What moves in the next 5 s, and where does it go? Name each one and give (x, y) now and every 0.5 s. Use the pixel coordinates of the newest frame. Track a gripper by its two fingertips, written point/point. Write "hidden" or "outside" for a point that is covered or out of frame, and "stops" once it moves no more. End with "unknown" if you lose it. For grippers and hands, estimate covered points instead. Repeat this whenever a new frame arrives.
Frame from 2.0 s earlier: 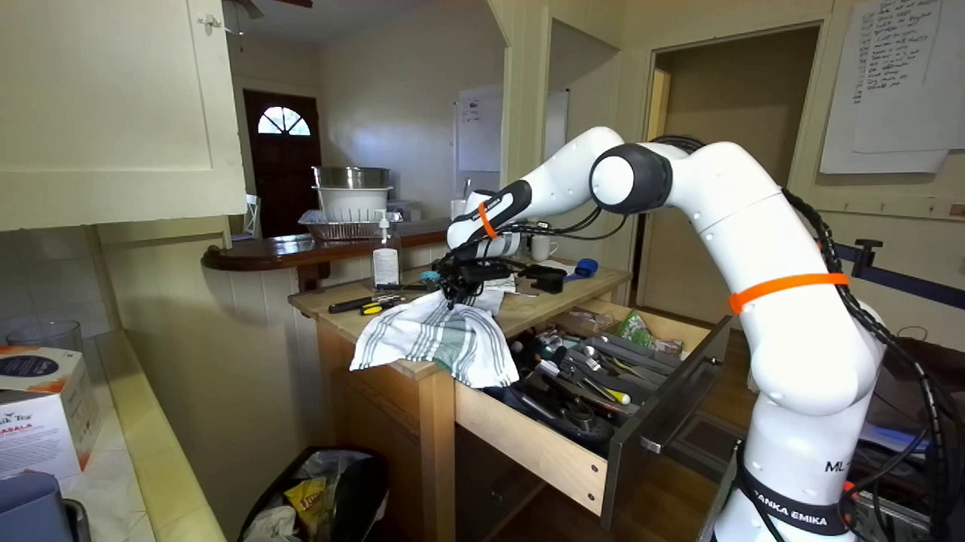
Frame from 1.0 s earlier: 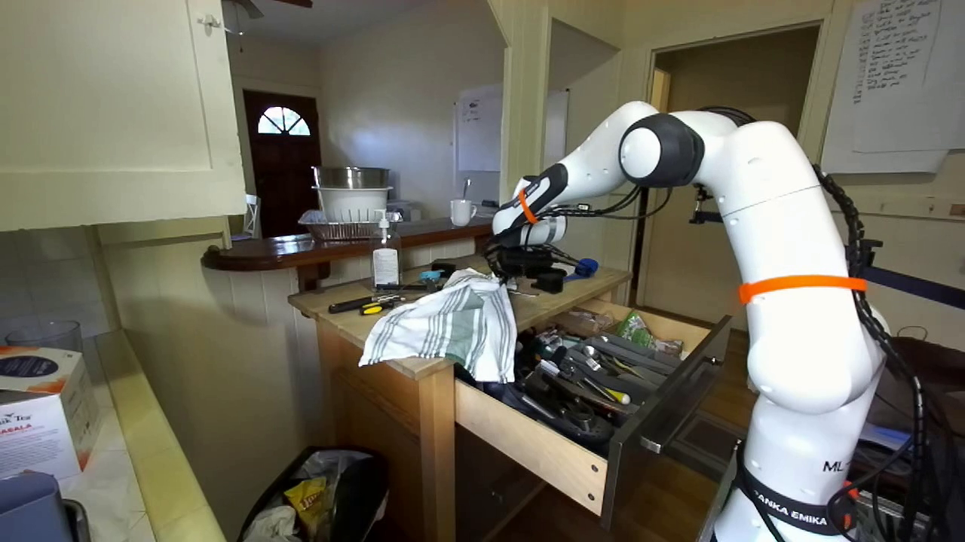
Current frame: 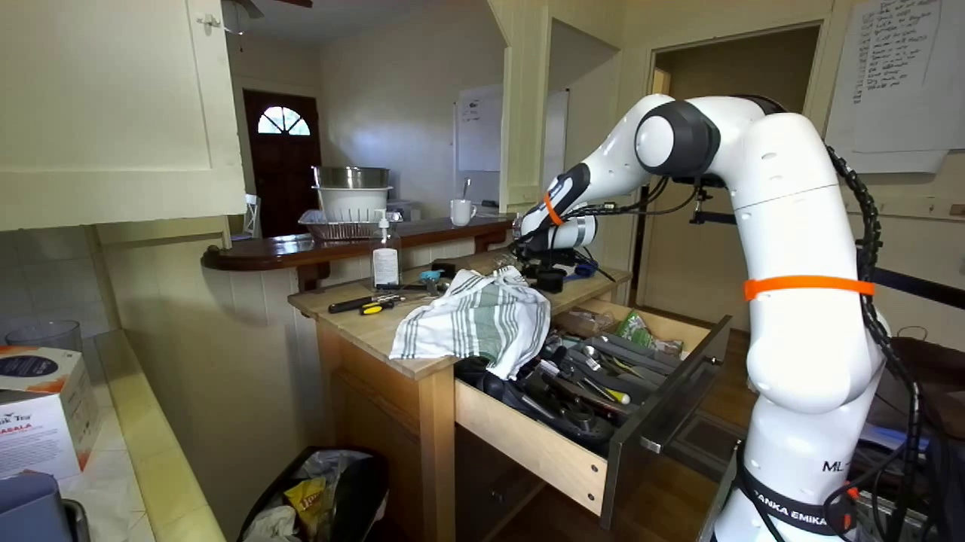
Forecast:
gripper: (536, 272)/(523, 270) (497, 252)/(471, 244) (494, 254)/(469, 245) (505, 256)/(480, 245) (517, 263)/(494, 253) (511, 271)/(488, 261) (508, 276)/(485, 266) (503, 280)/(482, 270) (493, 282)/(484, 277) (489, 276)/(487, 275) (465, 246)/(463, 245)

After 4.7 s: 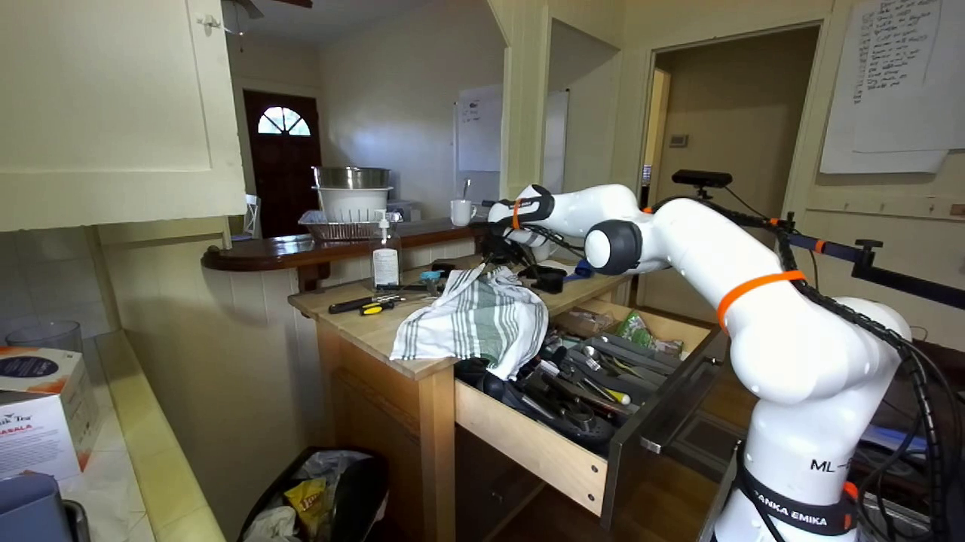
gripper: (484, 267)/(482, 266) (443, 233)/(441, 232) (429, 234)/(417, 224) (476, 241)/(453, 233) (506, 245)/(482, 239) (516, 280)/(492, 269) (516, 287)/(495, 271) (514, 283)/(494, 266) (509, 287)/(496, 275) (501, 281)/(500, 280) (505, 275)/(504, 274)

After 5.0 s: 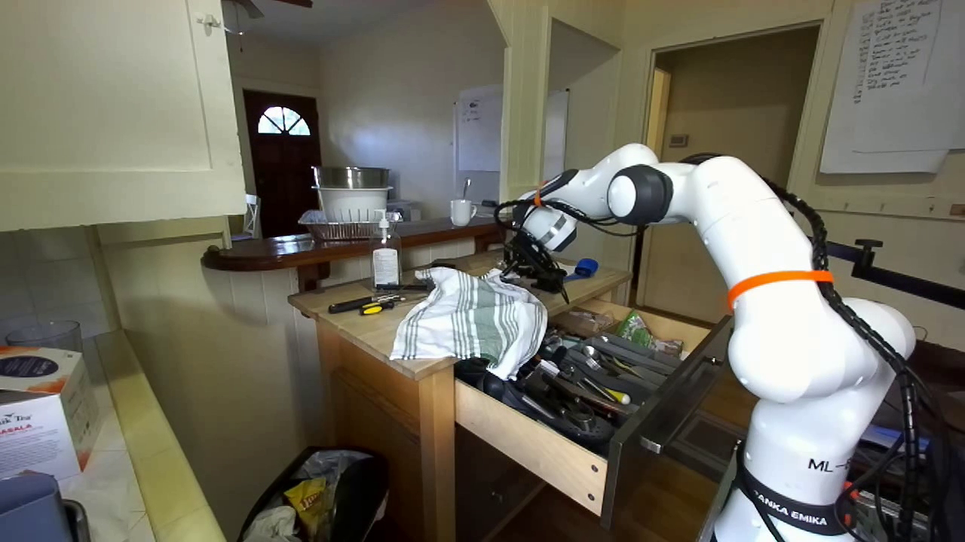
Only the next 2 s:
gripper: (505, 275)/(504, 274) (531, 268)/(528, 266) (530, 252)/(513, 246) (542, 229)/(516, 230) (540, 216)/(515, 221)

